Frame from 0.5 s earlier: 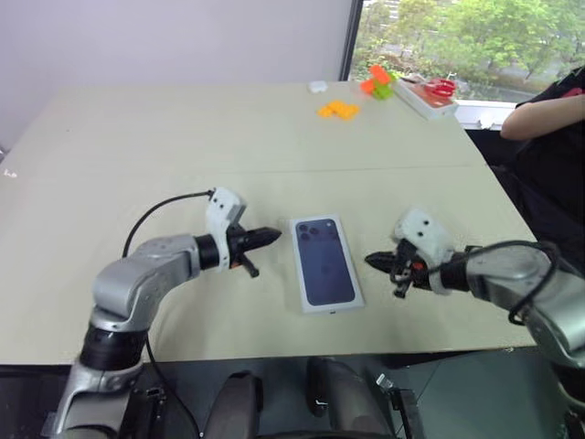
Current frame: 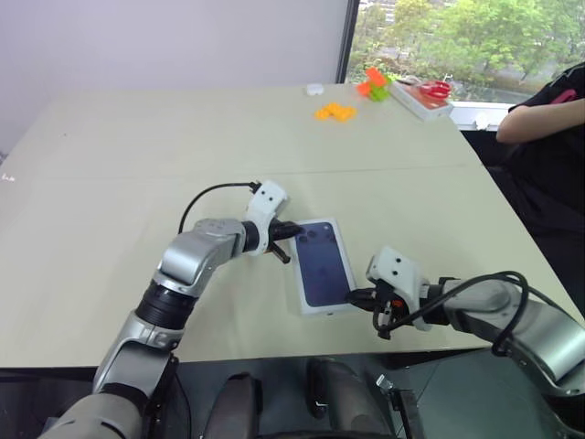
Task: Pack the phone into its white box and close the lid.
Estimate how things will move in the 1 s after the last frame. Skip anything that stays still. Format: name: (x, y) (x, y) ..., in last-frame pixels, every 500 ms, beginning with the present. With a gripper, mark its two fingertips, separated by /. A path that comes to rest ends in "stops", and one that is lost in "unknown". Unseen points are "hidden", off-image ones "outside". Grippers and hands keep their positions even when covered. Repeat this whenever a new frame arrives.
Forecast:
left gripper: (303, 230)/(303, 228) (260, 199)/(259, 197) (169, 234)/(168, 231)
right gripper: (346, 298)/(347, 295) (371, 230)/(372, 228) (385, 206)/(387, 203)

